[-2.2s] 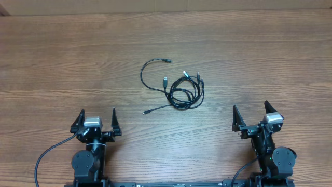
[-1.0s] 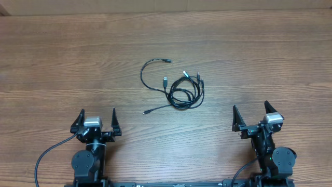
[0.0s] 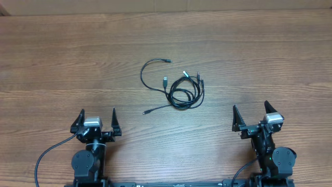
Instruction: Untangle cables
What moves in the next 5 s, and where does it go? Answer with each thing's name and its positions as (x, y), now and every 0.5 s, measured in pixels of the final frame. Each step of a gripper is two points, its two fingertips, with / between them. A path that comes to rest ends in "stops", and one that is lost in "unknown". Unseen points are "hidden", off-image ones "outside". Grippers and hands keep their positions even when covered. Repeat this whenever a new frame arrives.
robot's left gripper: (85, 110)/(113, 109) (85, 110)/(113, 109) (85, 111)/(113, 109) (84, 113)/(112, 111) (84, 110)/(112, 107) (85, 106)/(113, 103) (91, 97)/(118, 94) (108, 93)/(135, 94) (127, 71)/(153, 74) (157, 83)/(177, 88) (168, 81)/(184, 87)
robot's right gripper: (236, 107)/(264, 102) (236, 107)/(264, 102) (236, 107)/(264, 102) (240, 107)/(266, 106) (243, 105)/(270, 105) (240, 104)/(266, 106) (238, 100)/(264, 101) (238, 98)/(264, 101) (234, 92)/(259, 95) stops

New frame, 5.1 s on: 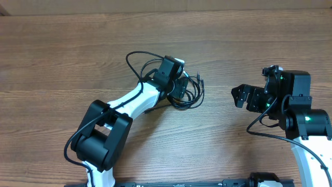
tangled black cables: (180, 90) (185, 88) (190, 86) (196, 85) (198, 88) (195, 90) (185, 87) (163, 95) (163, 95) (163, 95) (169, 89)
robot's left gripper: (168, 80)/(184, 85) (175, 85)/(178, 86) (183, 82)/(183, 82) (195, 68)/(195, 68) (195, 72)/(195, 72) (181, 80)/(181, 80) (175, 66)/(175, 66) (143, 65)/(168, 68) (136, 99)/(159, 96) (140, 104)/(151, 102) (155, 87)/(155, 87)
robot's right gripper: (233, 92)/(259, 96) (233, 92)/(259, 96) (231, 92)/(255, 95) (217, 83)/(235, 87) (218, 88)/(219, 88) (231, 83)/(231, 83) (232, 60)/(232, 60) (246, 83)/(248, 83) (238, 82)/(248, 85) (238, 82)/(248, 85) (234, 76)/(247, 80)

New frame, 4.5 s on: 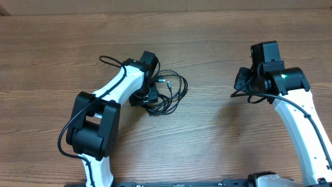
tangled black cables: (163, 95) (169, 89) (191, 72) (195, 72) (195, 74) (193, 77) (198, 80) (203, 85) (204, 90) stops
robot's left gripper: (140, 104)/(151, 102) (155, 87)/(155, 87) (173, 72)/(173, 72) (179, 71)/(179, 71) (183, 73)/(184, 73) (166, 76)/(166, 76) (158, 72)/(159, 72) (173, 72)/(173, 72) (162, 75)/(177, 80) (159, 87)/(171, 87) (160, 97)/(171, 93)
robot's right gripper: (238, 82)/(248, 85) (234, 76)/(247, 80) (212, 71)/(225, 74) (209, 80)/(221, 88) (211, 74)/(213, 76) (228, 75)/(228, 75) (261, 66)/(268, 70) (232, 68)/(248, 75) (226, 77)/(243, 82) (209, 78)/(229, 78) (190, 84)/(207, 83)

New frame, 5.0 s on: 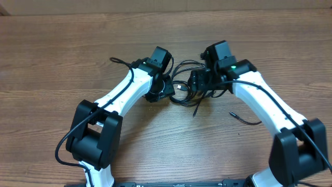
robot's left gripper: (160, 97)/(171, 93) (164, 94)/(174, 89) (164, 99)/(173, 94) (164, 100)/(173, 95) (164, 100)/(173, 95) (164, 99)/(173, 95) (164, 99)/(173, 95) (164, 99)/(173, 95) (167, 97)/(175, 93) (168, 99)/(175, 96) (163, 98)/(170, 95)
robot's right gripper: (190, 84)/(207, 83) (189, 85)/(202, 85) (188, 86)/(200, 87) (185, 88)/(197, 89) (188, 92)/(196, 94) (188, 95)/(195, 97) (189, 93)/(192, 95) (190, 97)/(191, 97) stops

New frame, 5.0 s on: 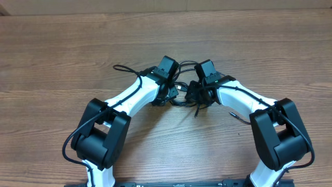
tangled black cables: (203, 91) (203, 91) (203, 91) (203, 91) (198, 92) (190, 93) (190, 93) (190, 93) (190, 93) (189, 93) (184, 91)
robot's left gripper: (163, 98)/(170, 95) (166, 99)/(172, 96) (165, 99)/(171, 97) (167, 98)/(169, 97) (164, 98)/(164, 98) (139, 73)/(147, 71) (153, 85)/(166, 81) (167, 99)/(178, 95) (171, 99)/(172, 99) (166, 96)/(166, 96) (147, 81)/(150, 80)

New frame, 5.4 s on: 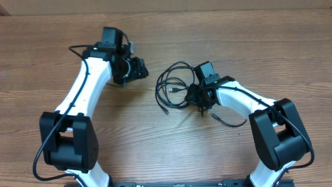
robot's left gripper: (136, 79)/(150, 75) (150, 95)/(166, 90) (156, 99)/(168, 94) (157, 101)/(167, 97) (160, 101)/(165, 98) (164, 101)/(164, 101) (155, 76)/(155, 76) (126, 73)/(138, 69) (140, 87)/(154, 83) (137, 84)/(151, 80) (142, 79)/(155, 75)
robot's right gripper: (191, 101)/(191, 101) (191, 101)/(191, 101) (191, 101)/(191, 101) (191, 101)/(191, 101) (191, 101)/(191, 101) (191, 101)/(191, 101) (191, 101)/(191, 101) (192, 101)/(192, 101) (195, 103)/(195, 103) (192, 55)/(192, 55) (210, 43)/(210, 43)

